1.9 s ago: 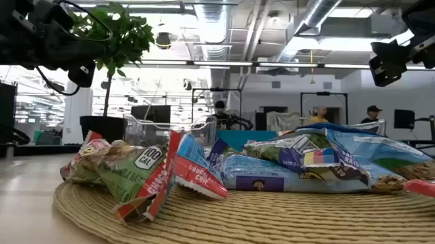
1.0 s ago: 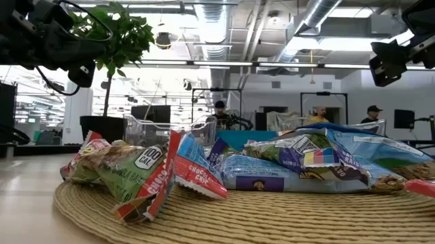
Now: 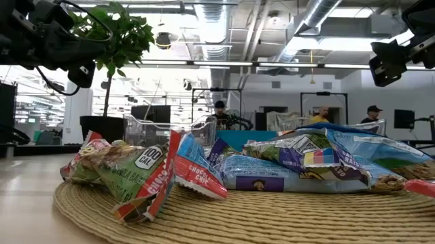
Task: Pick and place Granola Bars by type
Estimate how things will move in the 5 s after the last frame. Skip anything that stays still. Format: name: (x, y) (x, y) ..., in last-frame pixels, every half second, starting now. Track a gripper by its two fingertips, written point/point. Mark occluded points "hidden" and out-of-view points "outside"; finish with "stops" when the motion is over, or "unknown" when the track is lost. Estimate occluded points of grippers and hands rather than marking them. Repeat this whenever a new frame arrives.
red chocolate chip granola bar: (427, 188) (427, 188) (427, 188) (427, 188) (427, 188) (427, 188) (427, 188) (428, 178) (422, 180) (364, 66) (341, 55)
robot's left gripper: (104, 51)/(104, 51) (110, 54)/(110, 54) outside (177, 34)/(177, 34) (219, 73)/(219, 73) (237, 39)/(237, 39) (184, 39)/(184, 39) (147, 19)/(147, 19) (131, 1)/(131, 1) outside outside
robot's right gripper: (411, 20)/(373, 46) (411, 20)/(373, 46) (390, 29)/(360, 49) outside/(355, 31) outside/(353, 10) (364, 9)/(355, 41) outside outside outside outside (287, 46)/(291, 49)

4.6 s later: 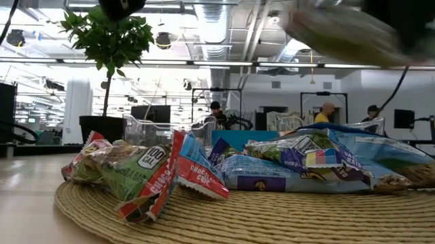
red chocolate chip granola bar: (350, 37) (339, 59) (328, 81) (332, 94) hidden hidden hidden hidden hidden hidden hidden
red chocolate chip granola bar: (139, 155) (139, 155) (139, 155) (139, 155) (139, 155) (139, 155) (139, 155) (148, 144) (168, 117) (189, 91) hidden
blue and red granola bar: (194, 166) (194, 166) (194, 166) (194, 166) (194, 166) (194, 166) (194, 166) (195, 167) (199, 168) (202, 170) (204, 170)
robot's left gripper: outside outside (203, 18)/(203, 18) (204, 22)/(204, 22) (205, 22)/(205, 22) (171, 22)/(171, 22) (166, 93)/(171, 79) (156, 158)/(163, 153) (160, 167)/(165, 162) (179, 129)/(180, 128) (217, 11)/(217, 10)
robot's right gripper: (383, 49)/(375, 58) (296, 55)/(300, 57) (319, 84)/(323, 84) (324, 105)/(330, 104) (306, 86)/(314, 87) (302, 29)/(304, 42) (318, 11)/(320, 26) (323, 8)/(324, 22) outside/(329, 13) outside/(321, 14) outside/(260, 9)

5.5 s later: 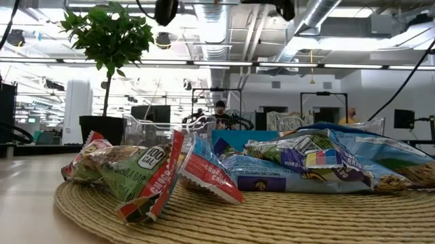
red chocolate chip granola bar: hidden hidden hidden (262, 4) (296, 55) (319, 84) (314, 102) hidden hidden hidden hidden
robot's left gripper: outside outside outside outside (227, 4)/outside (221, 23)/(225, 14) (218, 27)/(222, 21) (222, 21)/(226, 12) (164, 16)/outside (106, 107)/(86, 98) (102, 142)/(78, 137)
robot's right gripper: outside/(240, 1) outside outside outside (284, 67)/(286, 68) (310, 83)/(312, 82) (315, 86)/(320, 85) (303, 85)/(313, 87) (279, 57)/(283, 67) (293, 7)/(287, 28) outside/(290, 20)

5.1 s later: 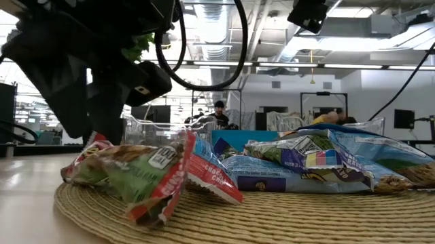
green and red granola bar: (133, 174) (144, 176) (151, 169) (220, 66) (215, 18) hidden hidden (237, 5) (283, 63) (318, 91) (325, 118)
blue and red granola bar: (204, 170) (204, 170) (207, 170) (213, 144) (211, 148) stops
purple oatmeal raisin granola bar: (308, 155) (308, 155) (308, 155) (296, 151) stops
robot's left gripper: (103, 142)/(79, 137) (95, 168)/(70, 165) (102, 149)/(101, 149) (179, 58)/(179, 58) (200, 8)/(200, 8) outside outside outside (209, 29)/(216, 16) (222, 28)/(229, 17) (213, 38)/(220, 27)
robot's right gripper: outside/(290, 19) outside/(289, 18) outside/(288, 16) (274, 6)/(277, 25) outside outside outside (236, 2)/(237, 6) (284, 62)/(286, 63) (316, 81)/(319, 80) (319, 85)/(329, 84)

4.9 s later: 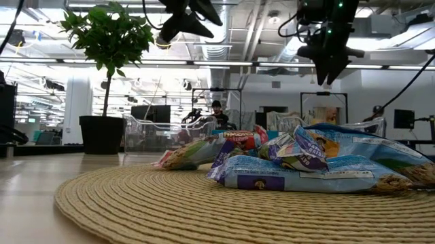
blue and red granola bar: (211, 148) (211, 148) (211, 148) (211, 148) (213, 149) (218, 123) (224, 55) (228, 13) (230, 9) (230, 8) (235, 16)
robot's left gripper: (213, 37)/(220, 26) (215, 32)/(221, 19) (187, 68)/(186, 56) (195, 144)/(193, 141) (209, 154)/(208, 152) (206, 151)/(206, 151) (223, 53)/(225, 51) (233, 9)/(235, 6) (235, 7)/(237, 4) (236, 5)/(238, 2) (230, 18)/(234, 12)
robot's right gripper: (320, 85)/(328, 84) (290, 66)/(301, 71) (296, 23)/(300, 36) (299, 22)/(303, 36) (299, 22)/(303, 36) (298, 20)/(302, 35) (274, 3)/(283, 22) outside/(253, 6) outside/(231, 8) outside/(229, 8) (232, 14)/(232, 16)

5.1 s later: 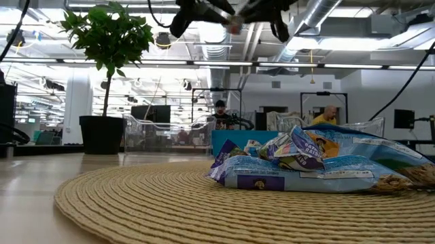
blue and red granola bar: (237, 18) (290, 73) (314, 99) (324, 110) hidden hidden hidden hidden hidden hidden (317, 142)
blue and orange granola bar: (370, 154) (370, 154) (370, 154) (370, 154) (370, 154) (370, 154) (370, 154) (369, 154) (362, 156) (339, 123) (289, 56)
purple oatmeal raisin granola bar: (293, 150) (293, 150) (293, 150) (293, 150) (293, 150) (293, 150) (293, 150) (291, 150) (282, 150) (277, 150) (277, 150)
light blue and purple granola bar: (309, 174) (309, 174) (309, 174) (309, 174) (309, 174) (309, 174) (309, 174) (308, 174) (303, 174) stops
robot's left gripper: (228, 23)/(233, 15) (223, 33)/(231, 20) (226, 28)/(233, 13) (226, 29)/(233, 15) (224, 28)/(229, 12) (209, 29)/(212, 13) (194, 39)/(197, 22) (179, 48)/(182, 31) (179, 48)/(182, 32) (179, 48)/(182, 32) (203, 35)/(208, 18)
robot's right gripper: (235, 21)/(235, 21) (289, 76)/(289, 76) (318, 86)/(318, 86) (315, 91)/(323, 89) (297, 40)/(302, 53) (393, 56)/(383, 77) (385, 104)/(373, 124) (419, 156)/(398, 169) (365, 167)/(351, 176) (343, 144)/(343, 144) (262, 51)/(262, 52)

